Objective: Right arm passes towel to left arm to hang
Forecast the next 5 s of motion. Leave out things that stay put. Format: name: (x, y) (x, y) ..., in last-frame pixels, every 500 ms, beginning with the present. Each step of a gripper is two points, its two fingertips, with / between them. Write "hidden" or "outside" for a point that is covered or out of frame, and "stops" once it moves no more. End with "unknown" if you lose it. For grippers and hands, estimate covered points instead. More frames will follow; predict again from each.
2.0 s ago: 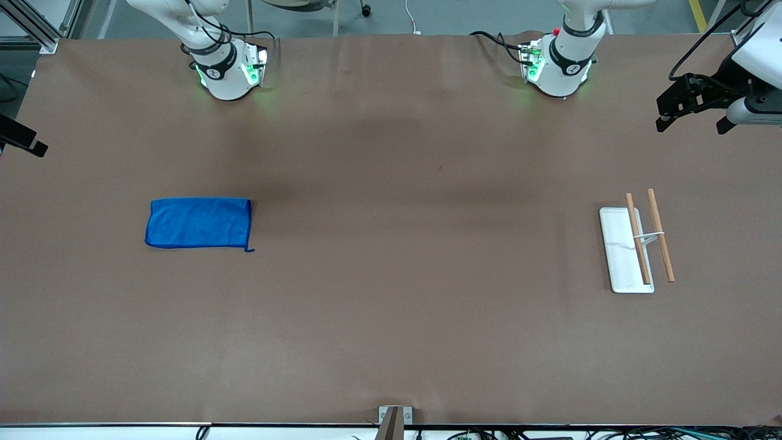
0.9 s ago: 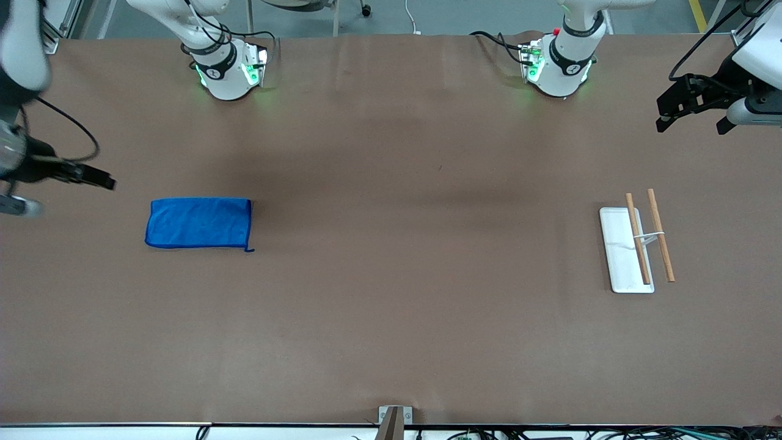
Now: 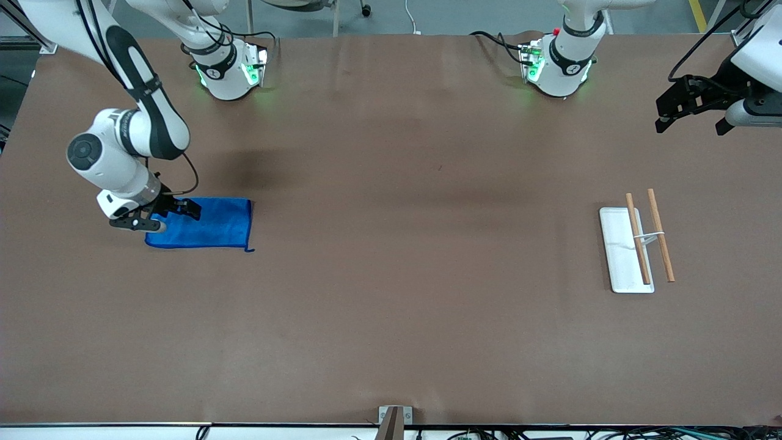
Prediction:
blue towel: (199, 222) (200, 222) (200, 222) (203, 221) (209, 220) (222, 213) (322, 202) (395, 181) (439, 158) (468, 153) (468, 154)
robot's left gripper: (659, 129)/(714, 132) (659, 129)/(714, 132) (659, 129)/(714, 132) (658, 130)/(713, 133) (655, 130)/(709, 133) (646, 131)/(689, 136) (578, 161)/(604, 170) (532, 184)/(535, 192) (510, 175)/(497, 181) (495, 171)/(480, 169) (489, 165)/(473, 161)
robot's right gripper: (166, 214)/(196, 217) (178, 218)/(206, 220) (186, 220)/(202, 221) (195, 216)/(197, 216) (198, 211)/(200, 211) (218, 207)/(220, 207) (313, 197)/(314, 197) (386, 172)/(387, 172) (434, 150)/(435, 150) (461, 147)/(462, 147) (461, 148)/(462, 148)

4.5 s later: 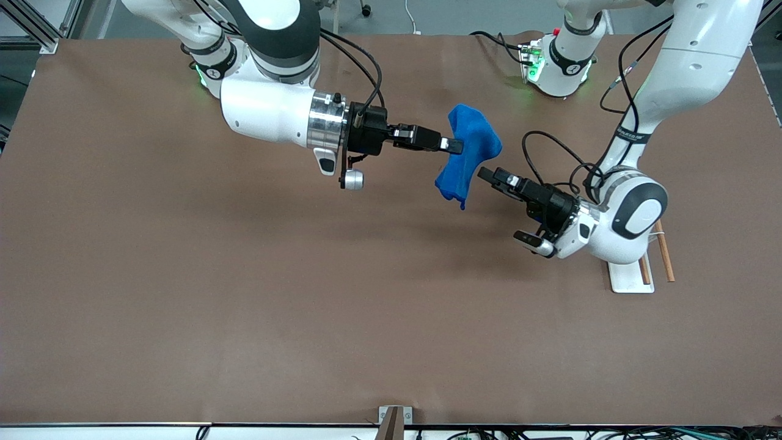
blue towel: (468, 153) (468, 154) (469, 156) (473, 159) (480, 163) (500, 187) (559, 210) (578, 217) (621, 235) (634, 246) (644, 242)
robot's left gripper: (495, 171)/(480, 170) (489, 165)/(474, 161) (480, 159)/(466, 155) (494, 167)/(485, 164) (496, 169)/(496, 169) (528, 182)/(528, 182) (572, 194)/(572, 194) (609, 201)/(610, 201) (638, 214)/(639, 213) (651, 227)/(651, 226) (656, 225)/(657, 225)
robot's right gripper: (461, 147)/(462, 147) (461, 148)/(462, 148) (461, 148)/(462, 148) (461, 149)/(462, 149) (461, 149)/(462, 149) (447, 161)/(454, 160) (351, 214)/(370, 215) (242, 245)/(271, 246) (122, 233)/(156, 241) (40, 172)/(80, 184) outside/(25, 131)

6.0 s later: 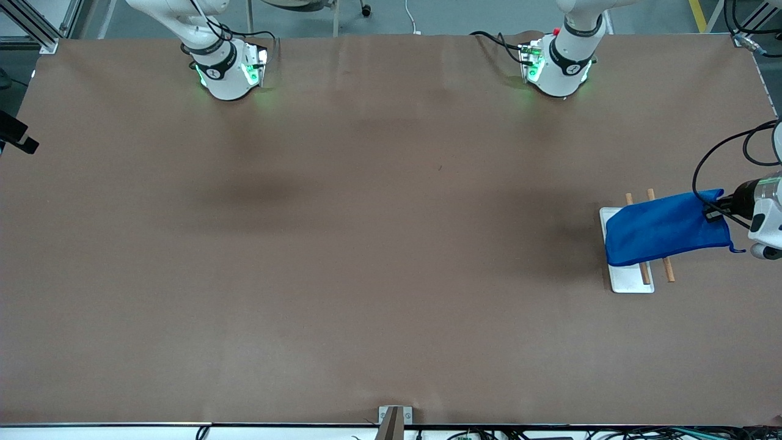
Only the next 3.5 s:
blue towel: (667, 227) (669, 229) (665, 230) (653, 232) (640, 233) stops
robot's left gripper: (706, 208)/(707, 208) (714, 216)/(716, 215) (716, 217)/(730, 212) (734, 232)/(776, 218) (730, 222)/outside (717, 160)/(775, 156) (666, 139)/(723, 139) (657, 122)/(712, 122)
robot's right gripper: outside/(34, 149) outside/(34, 149) outside/(22, 147) stops

